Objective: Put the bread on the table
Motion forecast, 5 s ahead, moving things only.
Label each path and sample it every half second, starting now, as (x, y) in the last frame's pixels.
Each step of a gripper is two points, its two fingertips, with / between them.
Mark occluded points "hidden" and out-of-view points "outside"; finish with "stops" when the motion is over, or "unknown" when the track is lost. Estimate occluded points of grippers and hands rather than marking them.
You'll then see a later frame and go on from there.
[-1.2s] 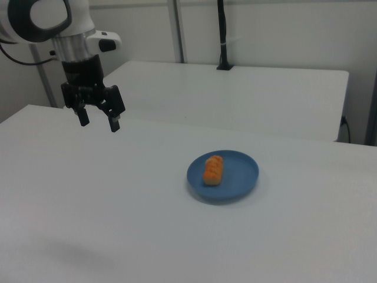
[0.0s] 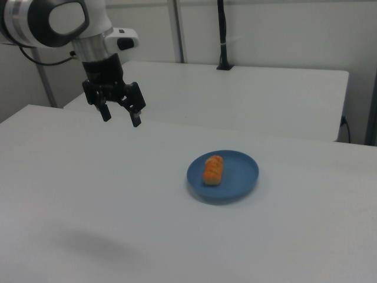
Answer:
golden bread loaf: (213, 170) (213, 170) (213, 170) (213, 170) (213, 170) (214, 170) (214, 170) (215, 166) (213, 158) (208, 159) (201, 168)
gripper: (137, 125)/(110, 120) (178, 129)/(152, 124) (206, 137)/(180, 134) (220, 152)/(195, 150) (226, 164)/(202, 162) (227, 168)/(205, 166) (224, 168)/(209, 167) (220, 163)/(214, 163) (219, 157)/(215, 157) (215, 142)/(210, 142) (205, 142)/(201, 142)

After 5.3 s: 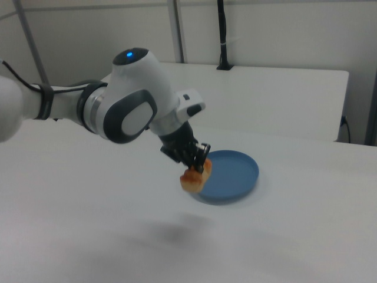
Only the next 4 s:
golden bread loaf: (196, 175) (190, 200) (184, 226) (179, 248) (179, 251) stops
gripper: (203, 168)/(197, 168) (192, 212)/(186, 211) (186, 235)/(180, 233) (188, 246)/(178, 243) (191, 250)/(175, 245) (198, 230)/(167, 221) (163, 159)/(135, 154) (122, 128)/(97, 123) (112, 118)/(86, 113)

